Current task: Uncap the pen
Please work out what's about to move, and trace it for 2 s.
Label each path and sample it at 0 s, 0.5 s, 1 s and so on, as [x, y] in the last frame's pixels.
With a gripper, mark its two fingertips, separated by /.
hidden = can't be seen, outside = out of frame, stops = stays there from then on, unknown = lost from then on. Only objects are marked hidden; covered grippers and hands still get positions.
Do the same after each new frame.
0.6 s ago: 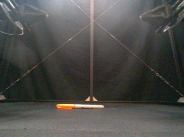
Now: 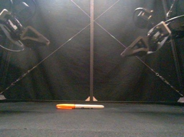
marker pen with orange cap: [80, 107] [80, 107] [79, 106] [83, 104] [79, 83]
left gripper: [49, 43]/[48, 44] [46, 58]/[48, 65] [46, 57]/[49, 65] [57, 63]/[58, 70] [63, 81]/[64, 85]
right gripper: [121, 55]/[122, 56] [95, 92]/[96, 94] [92, 107]/[93, 106] [93, 105]/[94, 104] [89, 84]/[90, 84]

